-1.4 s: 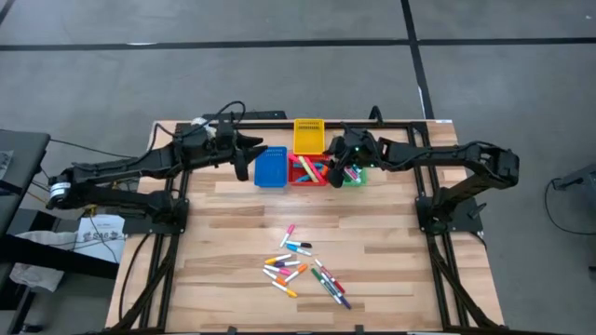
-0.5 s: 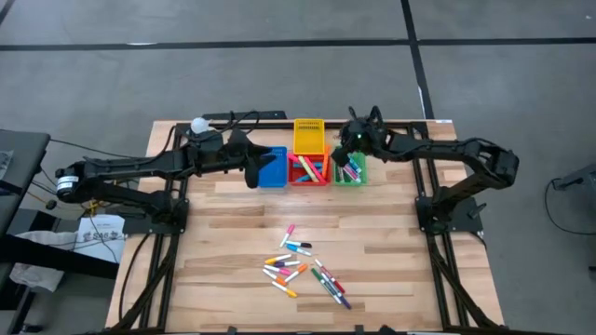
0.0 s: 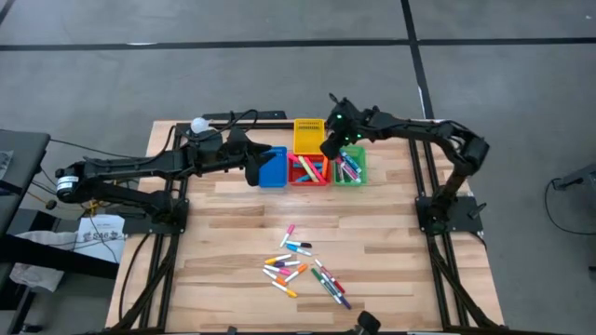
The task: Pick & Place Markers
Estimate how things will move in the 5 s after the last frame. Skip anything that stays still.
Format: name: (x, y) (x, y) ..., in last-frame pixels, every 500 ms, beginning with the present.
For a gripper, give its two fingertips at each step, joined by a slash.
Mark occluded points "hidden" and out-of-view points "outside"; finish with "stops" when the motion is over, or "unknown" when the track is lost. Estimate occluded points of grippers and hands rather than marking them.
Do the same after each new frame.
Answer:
robot's right gripper: (328, 141)/(328, 141) (329, 148)/(329, 148) (322, 152)/(322, 152) (328, 146)/(328, 146) (318, 152)/(318, 152) (312, 166)/(312, 166) (299, 162)/(299, 162) (286, 154)/(286, 154) (285, 153)/(285, 153) (297, 161)/(297, 161) (280, 152)/(280, 152)

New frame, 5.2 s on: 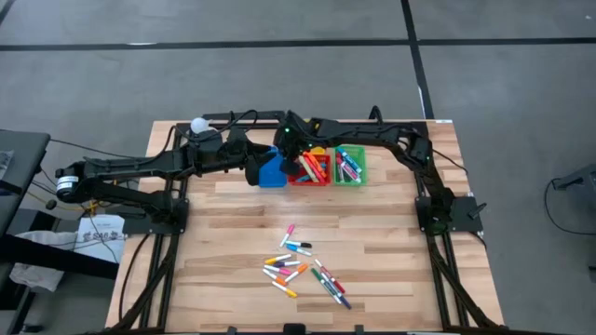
pale yellow highlighter: (308, 169) (309, 171) (310, 172) (308, 173) (307, 175) (307, 175) (307, 176) (307, 178) (309, 180) stops
robot's left gripper: (273, 148)/(276, 154) (273, 148)/(276, 154) (273, 148)/(276, 154) (274, 154)/(277, 160) (274, 155)/(277, 161) (274, 155)/(277, 161) (274, 155)/(277, 161) (275, 156)/(277, 162) (273, 158)/(276, 165) (257, 166)/(258, 174) (247, 197)/(246, 205)
robot's right gripper: (280, 153)/(280, 153) (290, 155)/(290, 155) (290, 161)/(290, 161) (311, 136)/(311, 136) (322, 157)/(322, 157) (316, 162)/(316, 162) (317, 164)/(317, 164) (311, 171)/(311, 171) (317, 150)/(317, 150) (336, 163)/(336, 163) (331, 227)/(333, 223)

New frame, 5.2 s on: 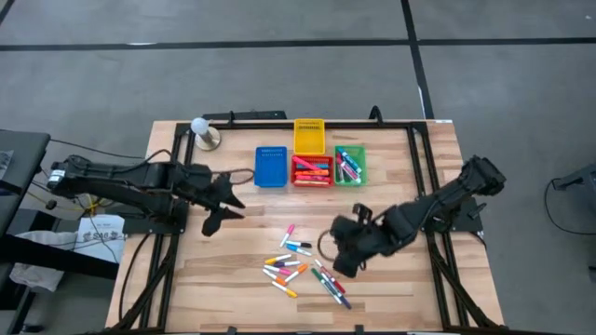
red-capped marker: (330, 276) (330, 276) (330, 276) (330, 276) (330, 276) (330, 276) hidden hidden hidden hidden (331, 246)
robot's left gripper: (245, 209)/(243, 217) (253, 241)/(251, 249) (272, 258)/(270, 266) (274, 264)/(273, 273) (273, 268)/(269, 277) (269, 259)/(267, 268) (267, 251)/(266, 260) stops
robot's right gripper: (336, 243)/(337, 238) (355, 263)/(356, 259) (358, 265)/(360, 260) (338, 271)/(341, 267) (329, 271)/(331, 267) (325, 264)/(327, 260) (319, 264)/(320, 260) (319, 267)/(321, 263) (322, 265)/(323, 263) (320, 261)/(321, 261) (312, 242)/(312, 242)

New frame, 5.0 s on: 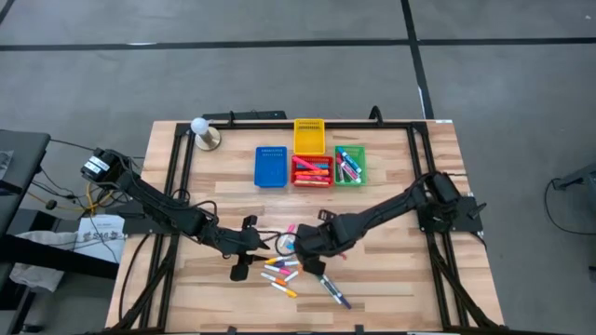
red-capped marker: (331, 246) (362, 244) (371, 260) hidden hidden hidden (347, 238) (335, 198) (323, 158) (310, 117) (310, 130)
robot's left gripper: (270, 250)/(268, 259) (270, 250)/(268, 259) (270, 248)/(269, 257) (270, 248)/(269, 257) (271, 248)/(269, 257) (272, 247)/(271, 256) (272, 246)/(271, 255) (275, 245)/(275, 254) (284, 220)/(285, 228) (284, 202)/(286, 210) (284, 202)/(286, 210)
robot's right gripper: (312, 242)/(312, 242) (324, 232)/(324, 231) (354, 257)/(354, 251) (386, 297)/(384, 289) (382, 297)/(381, 291) (366, 283)/(366, 282) (346, 236)/(347, 236) (340, 178)/(341, 177) (317, 124)/(318, 122) (308, 120)/(310, 119) (307, 132)/(308, 130)

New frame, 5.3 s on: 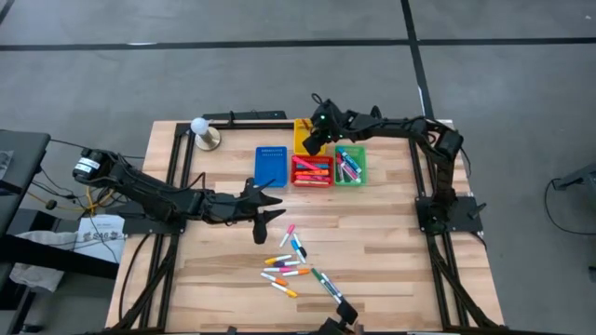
robot's left gripper: (284, 202)/(286, 210) (284, 202)/(286, 211) (282, 218)/(283, 226) (281, 222)/(282, 231) (281, 230)/(281, 238) (278, 240)/(277, 248) (276, 247)/(274, 255) stops
robot's right gripper: (311, 137)/(313, 136) (304, 140)/(306, 138) (304, 152)/(306, 150) (334, 195)/(335, 192) (341, 241)/(342, 238) (335, 275)/(337, 272) (339, 286)/(341, 283) (335, 287)/(337, 284) (332, 285)/(333, 282) (330, 288)/(332, 284) (336, 277)/(338, 273)

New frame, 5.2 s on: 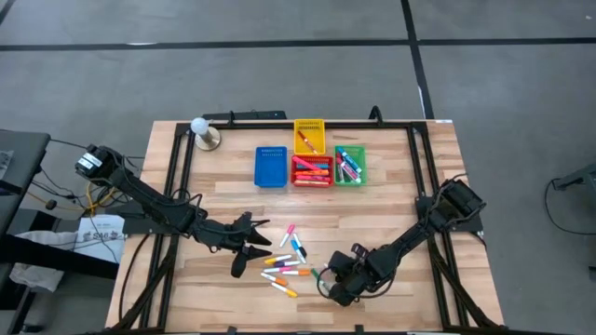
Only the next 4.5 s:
navy-capped marker: hidden (337, 278) (335, 273) hidden hidden hidden (300, 125) (303, 125) (307, 127) (310, 139)
robot's left gripper: (273, 245)/(272, 254) (273, 245)/(272, 254) (273, 245)/(272, 254) (273, 245)/(272, 254) (273, 245)/(272, 254) (274, 240)/(274, 249) (274, 215)/(276, 224) (275, 193)/(279, 200) (275, 185)/(279, 192) (275, 186)/(279, 193)
robot's right gripper: (337, 271)/(339, 268) (338, 266)/(339, 265) (334, 264)/(335, 262) (324, 256)/(325, 254) (302, 224)/(303, 223) (301, 179)/(301, 178) (303, 136)/(303, 135) (303, 116)/(304, 116) (303, 125)/(305, 123) (307, 132)/(309, 130)

